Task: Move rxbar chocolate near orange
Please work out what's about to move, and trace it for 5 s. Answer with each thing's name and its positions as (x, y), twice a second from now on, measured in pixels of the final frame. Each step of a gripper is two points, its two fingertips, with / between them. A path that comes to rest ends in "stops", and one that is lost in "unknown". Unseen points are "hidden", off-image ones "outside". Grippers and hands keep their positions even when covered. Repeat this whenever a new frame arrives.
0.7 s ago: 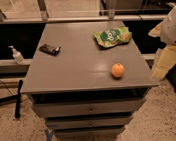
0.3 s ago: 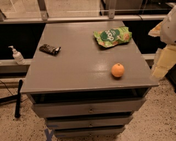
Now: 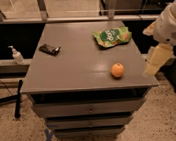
black rxbar chocolate bar: (50, 50) (50, 50) (50, 50) (50, 50) (50, 50) (50, 50) (50, 50) (50, 50) (50, 49) (53, 47) (62, 44)
robot gripper with yellow fingers: (146, 75)/(144, 33) (117, 68)/(117, 30) (102, 64)/(105, 29) (88, 61)/(96, 29) (69, 60)/(79, 33) (55, 60)/(66, 37) (51, 59)/(61, 39) (50, 56)/(57, 43) (52, 54)/(55, 47) (55, 51)/(56, 47) (64, 45)/(64, 42)

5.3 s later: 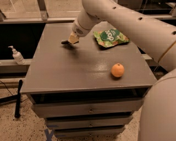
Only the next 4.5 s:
black rxbar chocolate bar: (70, 42) (83, 44) (98, 47) (110, 50) (117, 54) (124, 59) (127, 61) (128, 63) (129, 66) (129, 66)
robot gripper with yellow fingers: (71, 43)/(71, 40) (84, 44)/(83, 42) (100, 46)/(99, 44) (113, 50)/(112, 47) (121, 54)/(120, 51) (129, 58)/(128, 56) (133, 61)/(132, 59) (135, 66)/(132, 57) (138, 75)/(131, 50) (140, 74)/(133, 44)

